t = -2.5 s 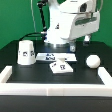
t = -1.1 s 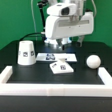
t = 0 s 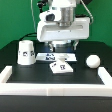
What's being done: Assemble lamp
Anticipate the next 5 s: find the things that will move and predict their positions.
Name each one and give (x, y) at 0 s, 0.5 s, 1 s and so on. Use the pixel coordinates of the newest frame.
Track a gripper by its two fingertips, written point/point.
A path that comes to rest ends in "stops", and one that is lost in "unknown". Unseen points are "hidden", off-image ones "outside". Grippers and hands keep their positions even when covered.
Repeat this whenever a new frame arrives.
white lamp base: (62, 64) (62, 64) (62, 64) (62, 64) (61, 65) (64, 66) (70, 71) (76, 76) (85, 79) (92, 80) (93, 80)
gripper: (55, 52)/(72, 50) (53, 55)/(69, 53) (52, 57)/(69, 55) (53, 59)/(69, 57) (55, 58)/(67, 57) (56, 59)/(68, 58) (62, 64)/(75, 62) (70, 69)/(84, 68) (79, 73)/(95, 72) (86, 73)/(102, 72) (85, 73)/(103, 72)

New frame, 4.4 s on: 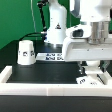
gripper: (85, 73)/(101, 72) (86, 73)/(102, 72) (83, 68)/(103, 67) (79, 56)/(98, 55) (80, 52)/(97, 51) (80, 53)/(97, 52) (81, 53)/(98, 54) (83, 52)/(99, 54) (83, 52)/(100, 53) (81, 51)/(98, 53) (85, 54)/(102, 56)

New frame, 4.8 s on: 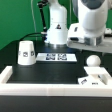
white light bulb: (93, 62) (93, 62) (93, 62) (92, 62) (92, 62) (93, 61) (91, 59) (89, 52) (86, 46) (85, 45) (84, 45)
gripper: (84, 53)/(100, 55) (88, 56)/(104, 58) (87, 58)/(103, 59) (85, 59)/(101, 60) (85, 61)/(101, 62) (84, 63)/(100, 64) (86, 63)/(99, 64) (84, 59)/(98, 59) (79, 48)/(94, 48) (80, 51)/(95, 51) (74, 46)/(91, 45)

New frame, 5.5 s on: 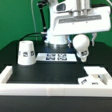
white light bulb: (82, 47) (78, 46) (78, 43) (80, 41) (83, 44) (91, 47) (93, 49) (95, 50) (95, 54) (95, 56) (95, 57)
gripper: (73, 47)/(89, 46) (69, 45)/(86, 43) (69, 43)/(86, 43) (69, 40)/(86, 40) (76, 43)/(94, 43) (82, 44)/(99, 44) (86, 46)/(103, 46) (87, 48)/(104, 48) (86, 51)/(103, 51) (87, 54)/(103, 54) (86, 54)/(105, 54)

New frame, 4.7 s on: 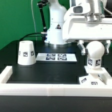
gripper: (87, 54)/(103, 54) (85, 54)/(104, 54) (86, 49)/(106, 49) (87, 51)/(106, 49) (87, 52)/(106, 49) (86, 53)/(105, 51) (88, 53)/(104, 51) (87, 52)/(106, 52) (88, 52)/(104, 53) (90, 51)/(101, 54) (89, 51)/(103, 54)

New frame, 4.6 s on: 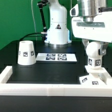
gripper: (89, 51)/(101, 54) (88, 51)/(104, 54) (86, 52)/(108, 52) (86, 53)/(107, 52) (90, 54)/(106, 52) (94, 55)/(101, 51) (95, 56)/(98, 52) (94, 56)/(99, 53) (89, 55)/(103, 53) (87, 54)/(104, 54) (86, 53)/(104, 55)

